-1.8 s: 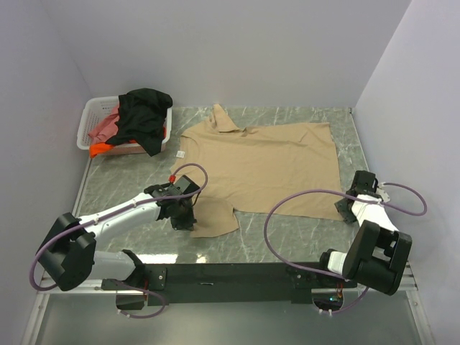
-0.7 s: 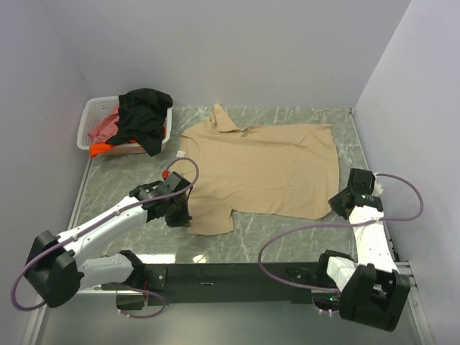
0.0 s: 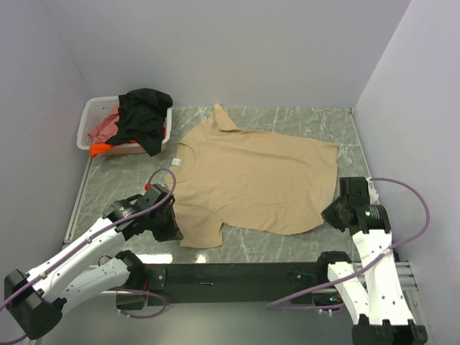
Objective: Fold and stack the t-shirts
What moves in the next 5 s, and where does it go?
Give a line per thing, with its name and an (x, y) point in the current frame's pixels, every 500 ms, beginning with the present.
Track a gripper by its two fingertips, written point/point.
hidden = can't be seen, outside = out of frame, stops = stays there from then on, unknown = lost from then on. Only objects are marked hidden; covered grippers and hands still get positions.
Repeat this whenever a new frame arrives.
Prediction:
tan t-shirt: (249, 181) (249, 184) (251, 182) (252, 177) (252, 170) (252, 168) stops
robot's left gripper: (182, 236)/(182, 236) (182, 239)/(182, 239) (194, 199)/(194, 199) (205, 166)/(205, 166) (209, 149)/(209, 149) (209, 138)/(209, 138) (203, 132)/(203, 132) (200, 133)/(201, 132) (182, 151)/(200, 145) (175, 181)/(194, 174) (176, 186)/(194, 178)
robot's right gripper: (325, 218)/(325, 218) (329, 230)/(329, 230) (327, 218)/(327, 218) (322, 209)/(322, 209) (328, 194)/(328, 194) (331, 187)/(331, 187) (331, 186)/(331, 186) (331, 186)/(331, 186) (328, 174)/(335, 178) (328, 194)/(337, 199) (328, 202)/(335, 207)

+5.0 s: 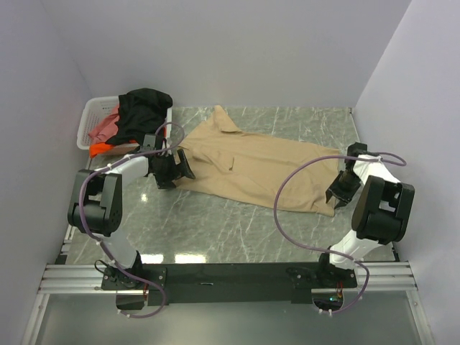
robot's left gripper: (176, 186)/(194, 178) (174, 186)/(192, 176) (173, 184)/(190, 173) (167, 182)/(185, 171) (191, 148)/(212, 141) (194, 173)/(214, 167) (193, 175)/(214, 170) (193, 178)/(213, 173) (192, 178)/(212, 172) (192, 178)/(211, 172) (195, 147)/(215, 140)
robot's right gripper: (328, 203)/(335, 207) (328, 209)/(332, 211) (337, 212)/(337, 212) (340, 207)/(346, 210) (330, 180)/(337, 183) (326, 183)/(332, 187) (326, 187)/(332, 191) (328, 191)/(328, 191) (332, 191)/(332, 191) (340, 191)/(340, 191) (335, 185)/(341, 188)

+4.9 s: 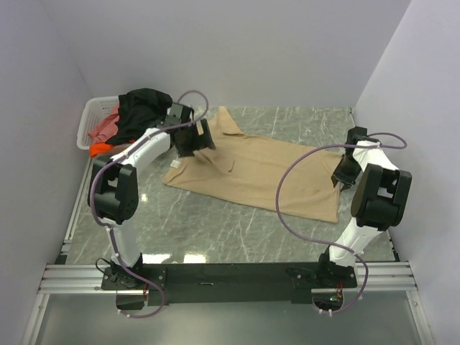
robot's left gripper: (195, 155)/(215, 148) (197, 144)/(214, 140) (194, 147)/(207, 144) (196, 148)/(205, 147) (201, 146)/(201, 146) (208, 138)/(208, 138) (194, 135)/(215, 132) (231, 150)/(244, 151) (227, 160)/(238, 161) (228, 160)/(235, 161) (230, 160)/(232, 160)
robot's right gripper: (336, 187)/(341, 190) (319, 180)/(325, 183) (308, 189)/(314, 191) (306, 192)/(312, 195) (305, 196)/(310, 199) (304, 187)/(309, 189) (298, 187)/(304, 189) (297, 193)/(303, 195) (298, 195)/(303, 197) (298, 197)/(303, 200) (298, 199)/(303, 201)

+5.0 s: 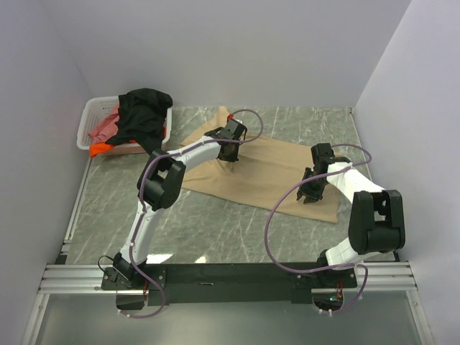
robot's left gripper: (230, 160)/(232, 160) (234, 152)/(234, 152) (237, 154)/(238, 154) (241, 158)/(241, 158) (234, 159)/(251, 163) (208, 128)/(226, 128) (204, 154)/(222, 154) (203, 146)/(220, 146) (207, 149)/(218, 149) (209, 151)/(213, 151) (211, 149)/(211, 149)

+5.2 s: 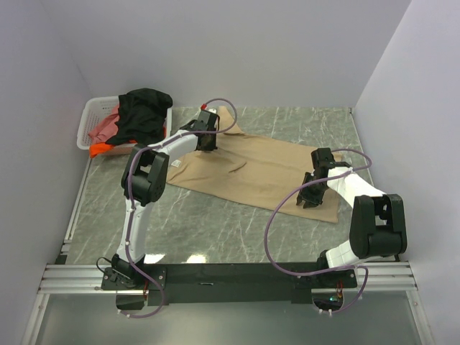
tan t-shirt: (254, 170) (254, 170) (254, 170) (254, 170) (254, 171) (250, 174) (242, 184) (238, 193) (234, 202) (233, 206) (233, 206)
robot's left gripper: (211, 148)/(211, 148) (212, 141)/(212, 141) (213, 138)/(215, 138) (200, 141)/(221, 142) (205, 165)/(226, 163) (199, 175)/(220, 172) (193, 192)/(214, 187) (187, 203)/(208, 196) (180, 214)/(201, 206) (185, 177)/(208, 170) (182, 144)/(197, 139)
robot's right gripper: (297, 204)/(303, 206) (297, 204)/(303, 206) (297, 204)/(303, 206) (299, 198)/(305, 200) (293, 197)/(298, 199) (289, 198)/(294, 200) (287, 207)/(293, 209) (285, 217)/(290, 219) (283, 226)/(290, 229) (288, 209)/(295, 212) (286, 201)/(293, 204)

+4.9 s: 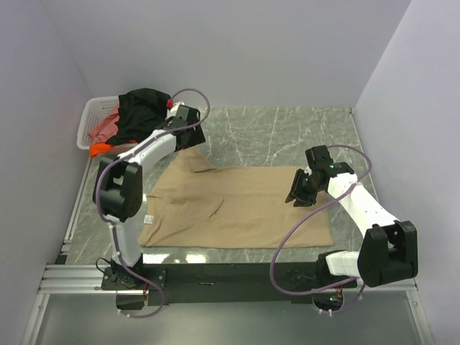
robot's left gripper: (182, 147)/(199, 141) (183, 148)/(195, 145) (183, 145)/(192, 143) (184, 144)/(188, 143) (182, 147)/(188, 146) (180, 154)/(194, 150) (189, 160)/(195, 158) (187, 161)/(195, 158) (190, 160)/(191, 159) (190, 155)/(190, 155) (193, 154)/(193, 154)
robot's right gripper: (286, 201)/(293, 204) (285, 203)/(292, 206) (285, 204)/(292, 208) (285, 205)/(292, 208) (297, 187)/(303, 191) (301, 185)/(307, 189) (301, 188)/(307, 192) (300, 190)/(307, 194) (301, 190)/(307, 194) (314, 172)/(321, 176) (317, 163)/(324, 167)

